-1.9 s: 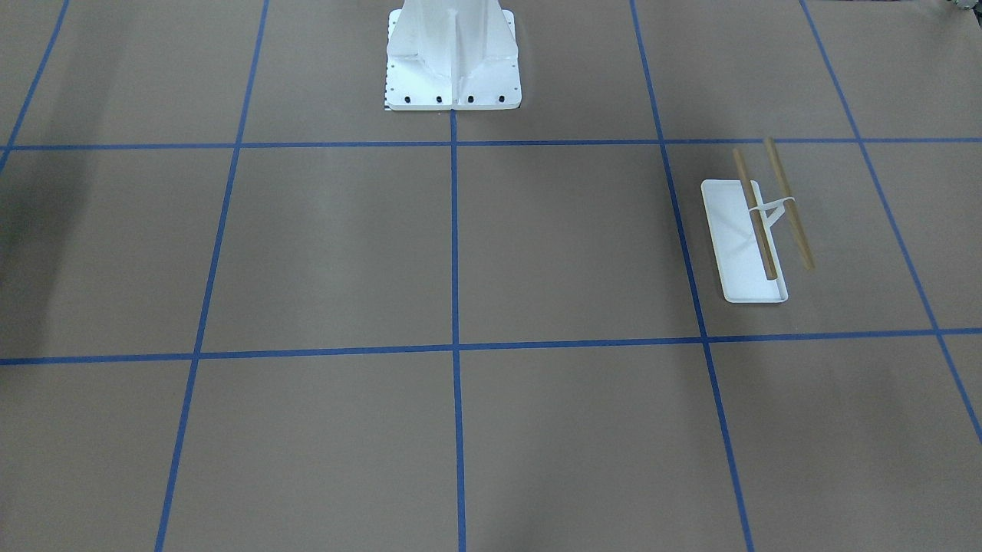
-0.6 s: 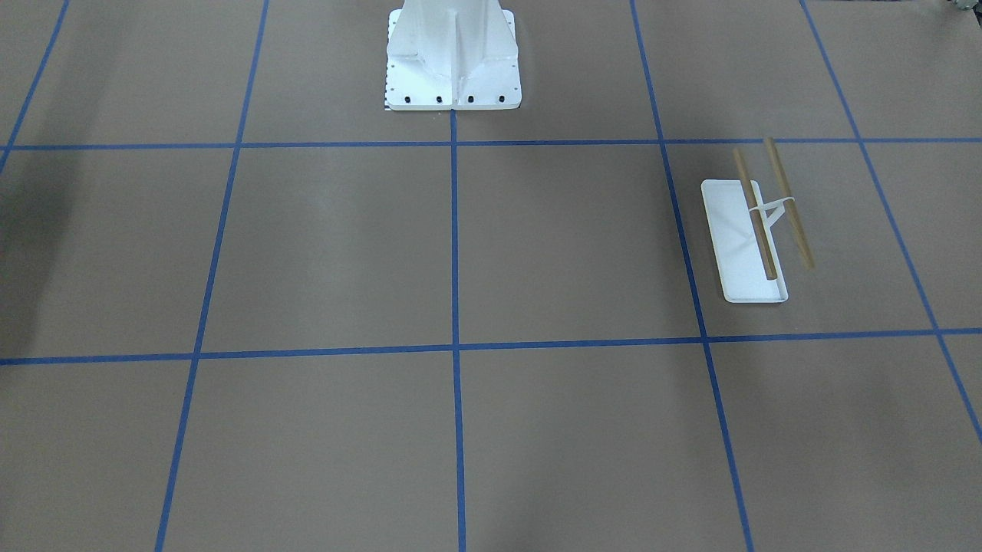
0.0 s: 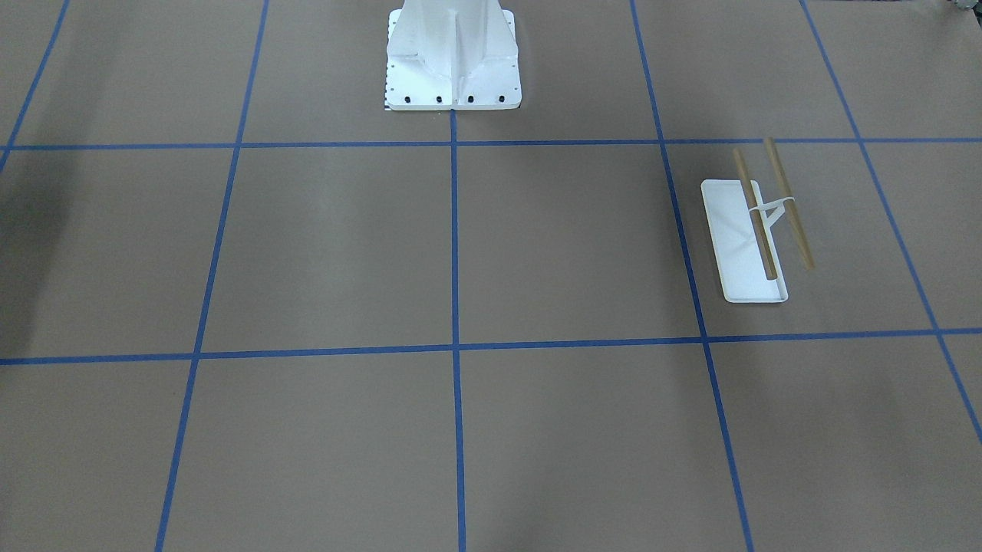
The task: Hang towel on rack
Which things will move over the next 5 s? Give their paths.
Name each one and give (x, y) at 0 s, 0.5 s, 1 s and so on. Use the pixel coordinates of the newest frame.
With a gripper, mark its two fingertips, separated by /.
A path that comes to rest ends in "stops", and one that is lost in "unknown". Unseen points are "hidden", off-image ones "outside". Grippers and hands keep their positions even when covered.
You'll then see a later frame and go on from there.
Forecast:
blue towel: hidden hidden hidden hidden hidden hidden hidden hidden (307, 249) (372, 200) (381, 191)
robot's left gripper: outside outside outside outside outside outside (963, 302)/(914, 311) (804, 305)/(757, 323) (668, 276)/(624, 307) (552, 245)/(506, 277) (485, 213)/(436, 239)
robot's right gripper: outside outside outside outside outside outside outside (119, 256)/(119, 256) (279, 189)/(278, 189) (345, 140)/(344, 140) (359, 127)/(358, 127)

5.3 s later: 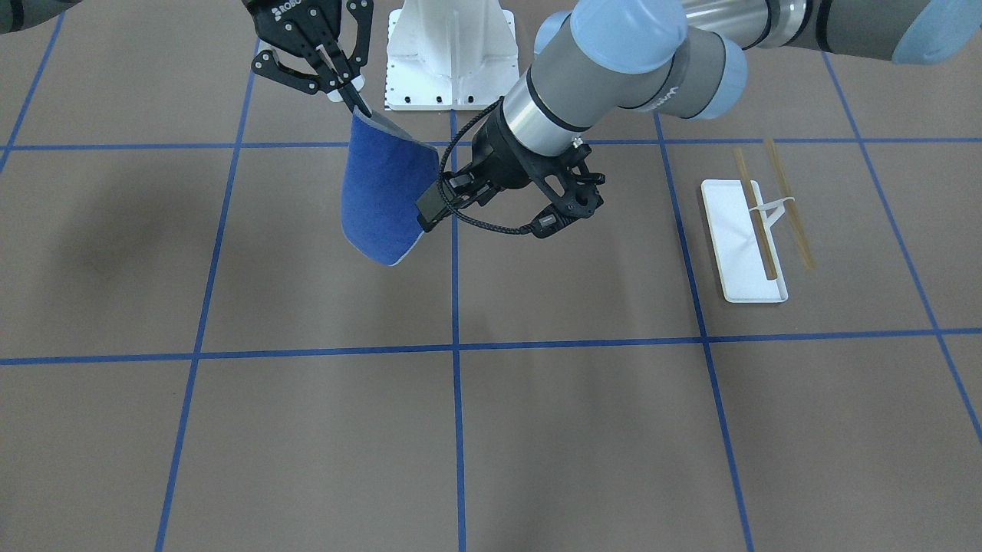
blue towel: (387, 186) (387, 183) (387, 179) (387, 176) (413, 181) (452, 184) (521, 186) (591, 188) (658, 192) (710, 191) (743, 190)
robot's left gripper: (468, 205)/(417, 227) (452, 198)/(400, 218) (434, 199)/(396, 211) (415, 205)/(412, 206) (426, 211)/(423, 212) (478, 206)/(476, 207) (552, 204)/(549, 205) (609, 210)/(607, 211) (672, 218)/(670, 218) (716, 218)/(714, 217) (750, 214)/(748, 213)
robot's right gripper: (366, 119)/(365, 120) (372, 112)/(371, 113) (371, 114)/(370, 115) (364, 121)/(363, 122) (357, 130)/(334, 143) (334, 145)/(264, 173) (302, 199)/(229, 218) (206, 270)/(122, 287) (65, 324)/outside outside outside

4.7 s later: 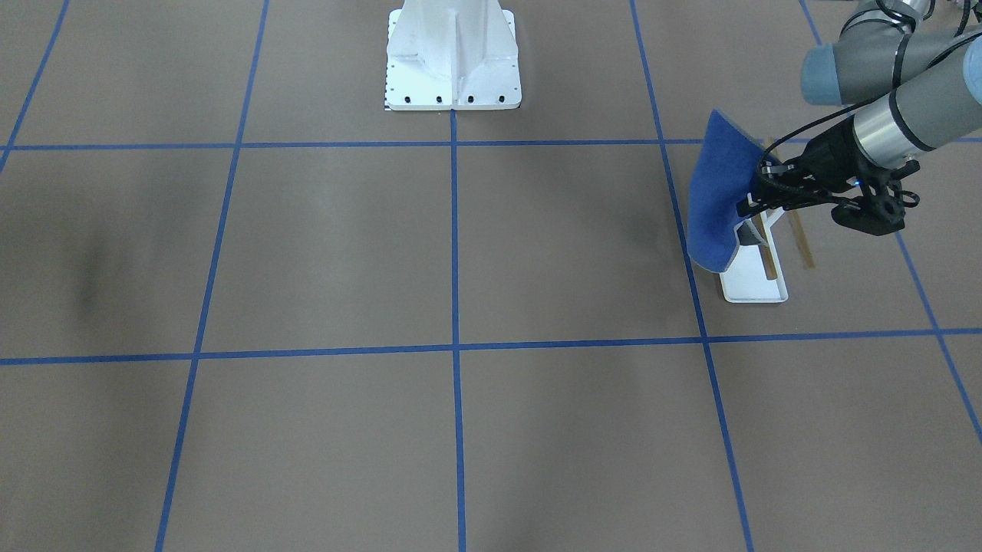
blue towel: (724, 190) (759, 190) (769, 202) (767, 208) stops
robot's left gripper: (729, 216)/(726, 216) (771, 212)/(768, 211) (800, 214)/(798, 213) (806, 220)/(804, 219) (837, 236)/(800, 222) (931, 239)/(878, 227) outside/(978, 219) outside outside outside outside

